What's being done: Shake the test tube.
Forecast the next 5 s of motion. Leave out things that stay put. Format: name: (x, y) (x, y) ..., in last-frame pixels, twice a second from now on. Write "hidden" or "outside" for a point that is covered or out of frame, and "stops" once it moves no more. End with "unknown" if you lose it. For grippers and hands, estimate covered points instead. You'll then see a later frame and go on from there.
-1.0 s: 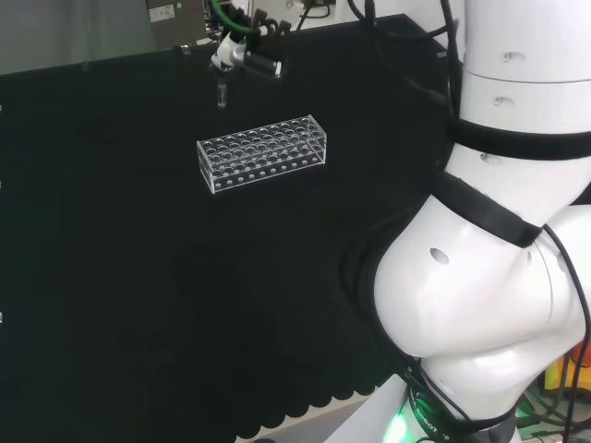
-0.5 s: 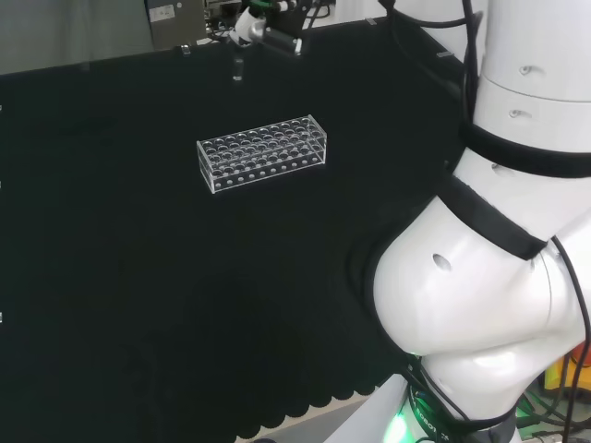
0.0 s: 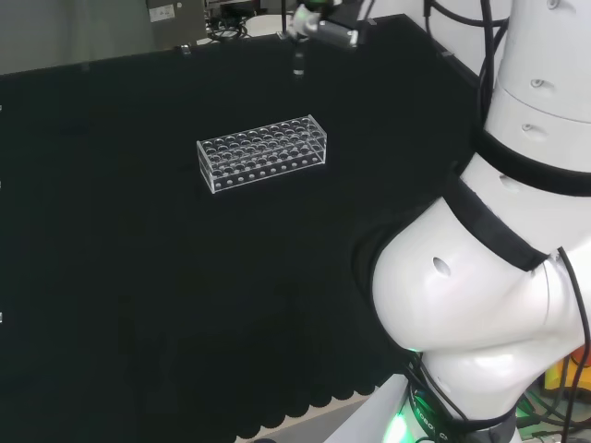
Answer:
clear test tube: (298, 60) (358, 52) (397, 51) (391, 58) (341, 58) (291, 58) (260, 59) (240, 61) (275, 56) (323, 50) (372, 45)
robot's hand: (298, 37) (364, 25) (396, 37) (403, 31) (335, 22) (286, 36) (241, 29) (232, 36) (289, 36) (393, 28) (384, 24)

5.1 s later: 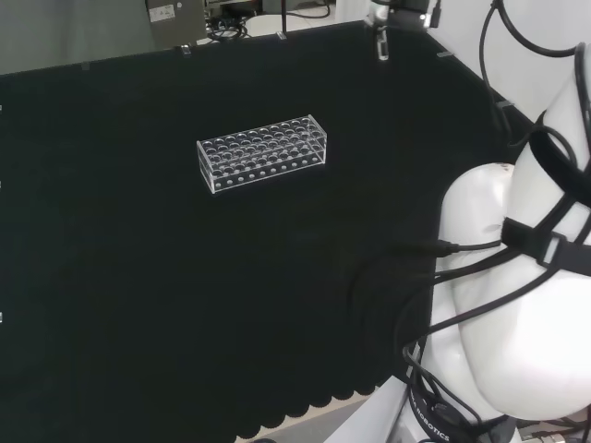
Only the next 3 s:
clear test tube: (381, 43) (305, 49) (243, 53) (297, 47) (324, 44) (345, 42) (361, 40)
robot's hand: (377, 25) (298, 29) (242, 31) (292, 27) (374, 20) (394, 17) (341, 24)

